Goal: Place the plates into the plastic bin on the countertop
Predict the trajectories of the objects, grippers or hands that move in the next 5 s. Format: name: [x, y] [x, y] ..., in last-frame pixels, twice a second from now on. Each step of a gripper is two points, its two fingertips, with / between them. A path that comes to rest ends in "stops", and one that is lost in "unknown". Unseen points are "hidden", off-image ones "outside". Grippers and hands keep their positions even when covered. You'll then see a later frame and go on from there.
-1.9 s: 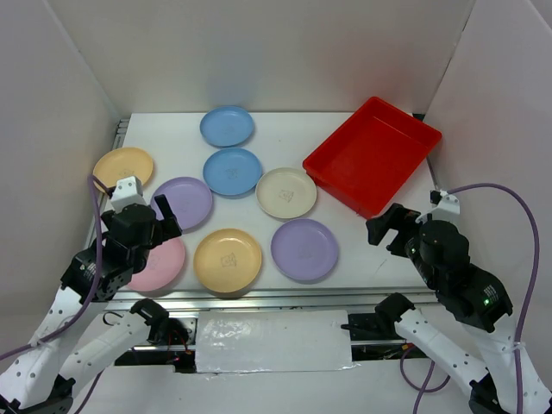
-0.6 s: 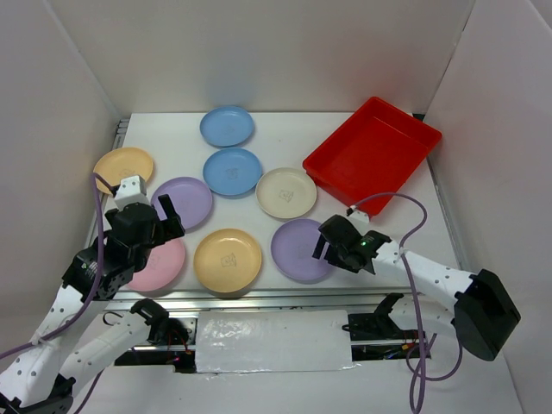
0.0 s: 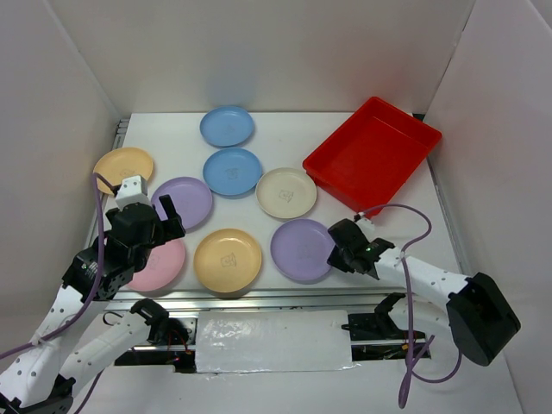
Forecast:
purple plate: [304, 249] [300, 249] [333, 189] [350, 175] [365, 163] stops
cream plate: [286, 192] [286, 192] [286, 192] [286, 192] [286, 192] [286, 192] [286, 192] [283, 198] [278, 201] [337, 157] [361, 158]
yellow plate: [228, 260] [228, 260] [228, 260] [228, 260] [228, 260] [228, 260] [228, 260] [228, 260] [222, 266] [218, 269] [218, 269]
robot's left gripper: [146, 225]/[179, 216] [146, 225]/[179, 216] [147, 224]/[180, 216] [155, 224]/[188, 218] [168, 224]/[200, 222] [165, 223]/[197, 221] stops
robot's right gripper: [330, 261]/[332, 262] [332, 259]/[332, 259] [363, 206]/[363, 206] [387, 166]/[387, 166] [375, 148]/[395, 166] [304, 208]/[330, 215] [303, 211]/[324, 219] [309, 212]/[312, 213] [304, 226]/[304, 226] [361, 167]/[361, 167] [389, 169]/[391, 171]

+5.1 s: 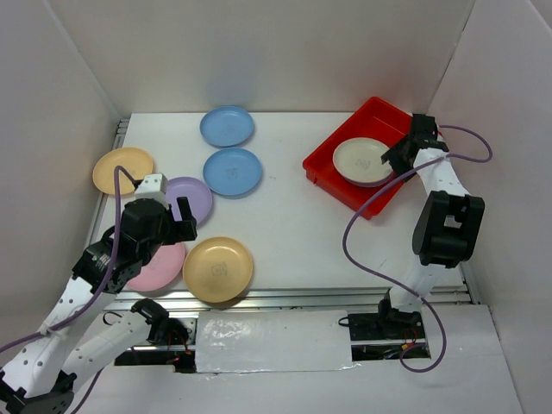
yellow plate: [218, 269] [218, 269] [218, 269] [226, 263] [289, 215] [375, 144] [367, 158] stops
robot's left gripper: [162, 222]/[194, 220] [164, 223]/[196, 220] [151, 224]/[184, 218] [151, 224]/[183, 218] [150, 224]/[183, 218] [152, 224]/[184, 218] [155, 224]/[188, 219] [154, 224]/[187, 218] stops
robot's right gripper: [385, 164]/[396, 176] [339, 138]/[364, 153] [245, 253]/[271, 248] [251, 255]/[252, 255] [317, 217]/[317, 217] [398, 163]/[398, 163] [385, 152]/[396, 170] [297, 134]/[322, 147] [251, 162]/[274, 170] [256, 166]/[272, 171] [259, 178]/[267, 180]

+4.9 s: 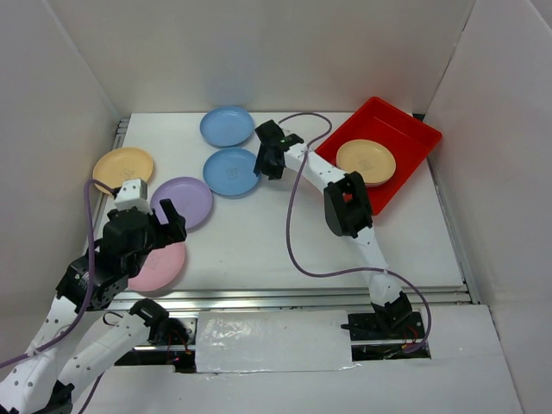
blue plate: [232, 171] [237, 174] [262, 128] [331, 139] [367, 152] [367, 159] stops
purple plate: [182, 203] [182, 203] [182, 203] [182, 203] [182, 203] [182, 203] [182, 203] [182, 203] [184, 202] [238, 176] [352, 139]
robot's left gripper: [150, 224]/[183, 218] [150, 224]/[183, 218] [151, 224]/[183, 218] [152, 224]/[184, 218] [154, 224]/[186, 218] [151, 225]/[183, 218] [129, 230]/[162, 217] [132, 229]/[165, 216] stops
robot's right gripper: [258, 176]/[269, 179] [265, 180]/[265, 180] [288, 146]/[288, 146] [386, 170]/[386, 170] [387, 159]/[395, 170] [324, 127]/[347, 141] [216, 207]/[240, 209] [209, 200]/[225, 204] [211, 205]/[216, 207] [242, 205]/[242, 205] [372, 160]/[372, 160]

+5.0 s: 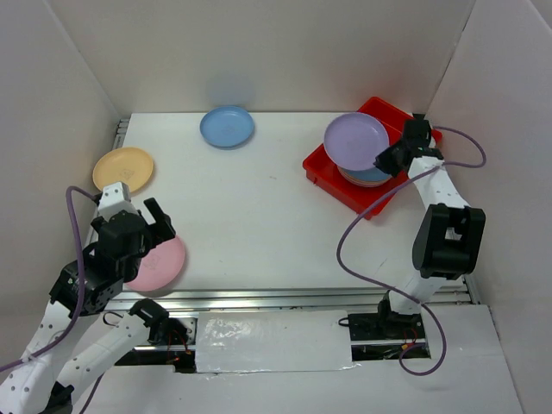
purple plate: [356, 141] [375, 153] [368, 157] stops
pink plate: [152, 260] [152, 260] [152, 260] [152, 260] [141, 262] [144, 261] [192, 229] [291, 170] [364, 152] [370, 155] [368, 155]
robot's left gripper: [135, 228]/[168, 216] [141, 226]/[174, 216] [141, 226]/[173, 216] [105, 245]/[133, 221] [100, 247]/[128, 222] [102, 244]/[131, 221] [105, 242]/[134, 220] [122, 233]/[154, 217] [133, 228]/[166, 216] [145, 224]/[176, 210] [136, 224]/[148, 197]
robot's right gripper: [375, 164]/[375, 164] [393, 175]/[394, 175] [356, 150]/[375, 167] [187, 242]/[210, 240] [172, 252]/[190, 251] [174, 251]/[184, 250] [192, 258]/[192, 258] [326, 172]/[326, 172] [392, 167]/[392, 167] [371, 138]/[388, 159] [288, 228]/[302, 231]

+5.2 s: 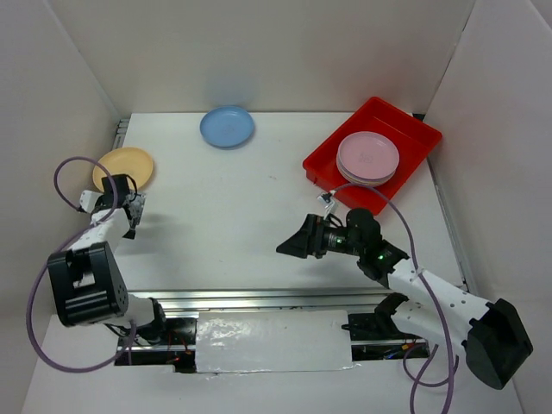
yellow plate: [123, 171] [123, 171] [133, 163] [213, 156] [259, 208] [268, 208] [323, 170] [358, 156] [369, 154] stops
robot's left gripper: [130, 228]/[137, 201] [116, 207]/[118, 182] [121, 186]/[121, 186] [184, 172]/[184, 172] [226, 211]/[226, 211] [222, 218]/[223, 217] [171, 219]/[200, 209] [171, 234]/[202, 228] [177, 231]/[206, 223] [194, 201]/[211, 182] [205, 155]/[217, 137]
robot's right gripper: [277, 248]/[288, 247] [258, 283]/[267, 274] [259, 275]/[270, 266] [262, 233]/[282, 231] [280, 207]/[306, 213] [290, 216]/[290, 216] [359, 173]/[359, 173] [386, 162]/[387, 164] [378, 133]/[398, 154] [294, 251]/[308, 253] [275, 271]/[289, 268]

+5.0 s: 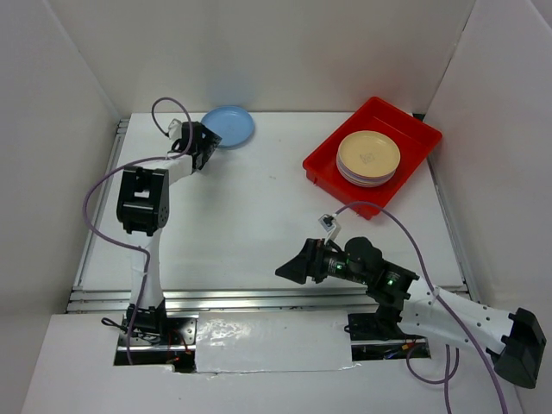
blue plate: [227, 126] [231, 128] [240, 163] [260, 202] [270, 228] [314, 189] [368, 140] [369, 152] stops
robot's left gripper: [205, 157]/[217, 138] [210, 146]/[211, 146] [216, 173]/[216, 173] [228, 213]/[228, 213] [229, 233]/[237, 232] [190, 231]/[220, 225] [168, 238]/[201, 237] [170, 239]/[201, 239] [144, 192]/[181, 182] [88, 217]/[124, 200] [96, 225]/[132, 209]
robot's right gripper: [276, 271]/[289, 268] [280, 264]/[295, 260] [280, 233]/[302, 233] [288, 223]/[316, 228] [304, 232]/[304, 232] [358, 189]/[358, 189] [392, 156]/[392, 156] [391, 136]/[408, 158] [364, 179]/[393, 190] [409, 223]/[441, 232] [415, 237]/[446, 244]

